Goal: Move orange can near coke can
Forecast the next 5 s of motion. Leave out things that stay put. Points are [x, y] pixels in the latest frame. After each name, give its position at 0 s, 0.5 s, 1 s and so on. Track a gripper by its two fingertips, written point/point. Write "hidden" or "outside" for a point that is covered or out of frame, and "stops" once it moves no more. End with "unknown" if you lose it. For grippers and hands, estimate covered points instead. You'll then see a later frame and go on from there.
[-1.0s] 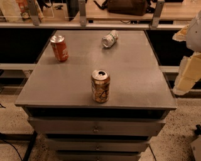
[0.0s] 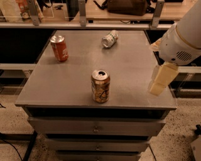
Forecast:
orange can: [100, 86] [100, 86] [100, 86] [100, 86] [100, 86] [100, 86] [100, 86] [98, 86] [97, 83] [96, 73] [92, 62]
robot gripper: [153, 93]/[150, 47] [136, 94]/[132, 50] [119, 95]/[115, 53] [113, 97]/[109, 54] [107, 103]/[102, 59] [102, 98]/[99, 67] [98, 94]/[96, 70] [96, 90]/[94, 69] [94, 87]/[93, 66] [93, 77]/[92, 57] [90, 64]/[88, 46]

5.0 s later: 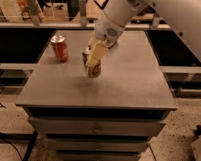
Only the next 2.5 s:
orange can: [92, 62] [87, 58] [82, 55] [77, 54] [73, 54] [71, 55]
robot gripper: [90, 64]/[88, 46] [84, 60]/[83, 43] [79, 57]/[78, 40] [73, 55]/[74, 39] [69, 55]/[70, 40] [67, 56]/[68, 41]

